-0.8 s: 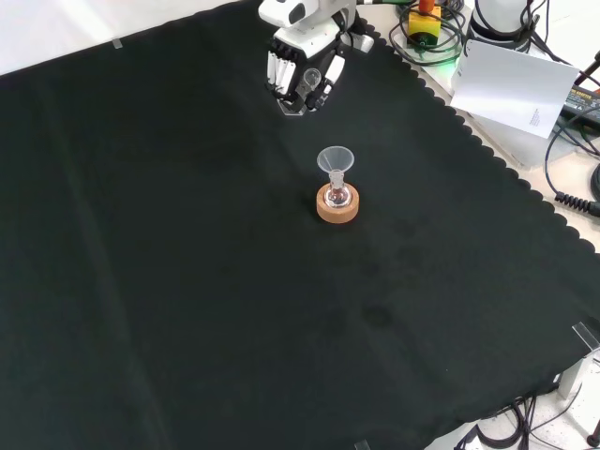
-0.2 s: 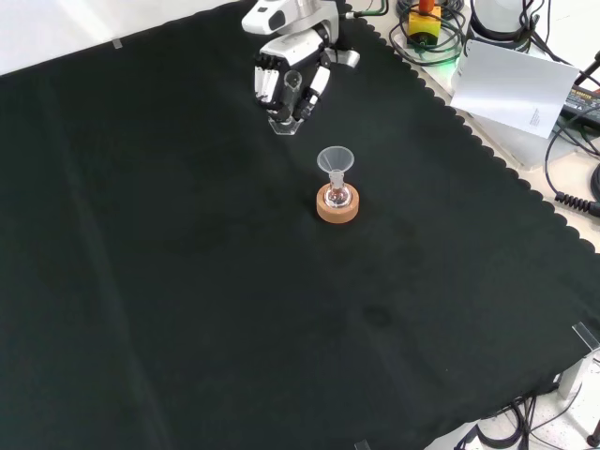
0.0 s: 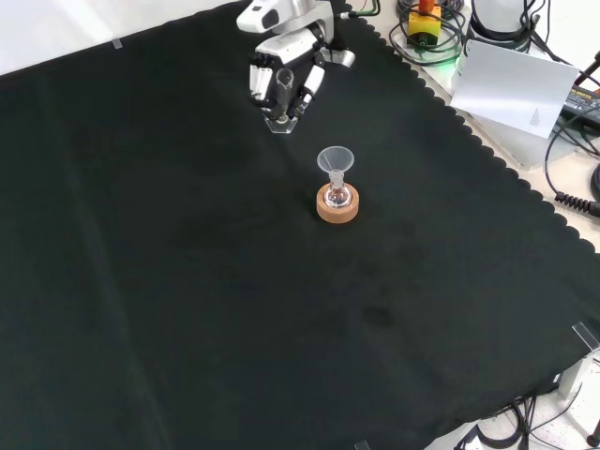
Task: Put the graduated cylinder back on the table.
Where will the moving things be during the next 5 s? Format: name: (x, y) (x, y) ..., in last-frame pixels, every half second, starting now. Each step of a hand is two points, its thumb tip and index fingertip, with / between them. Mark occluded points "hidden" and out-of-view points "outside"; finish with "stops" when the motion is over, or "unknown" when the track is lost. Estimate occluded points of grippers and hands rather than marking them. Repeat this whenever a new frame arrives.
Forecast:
clear graduated cylinder: (282, 103) (261, 124) (247, 157) (244, 171) (241, 180) (239, 184) (243, 183) stops
white five-fingered robot hand: (294, 112)/(275, 111) (272, 134)/(252, 133) (257, 167)/(237, 170) (255, 180)/(235, 184) (252, 189)/(232, 194) (251, 193)/(231, 197) (255, 196)/(235, 201) (254, 192)/(231, 199) (256, 189)/(224, 196) (260, 180)/(209, 187) (263, 157)/(201, 162)

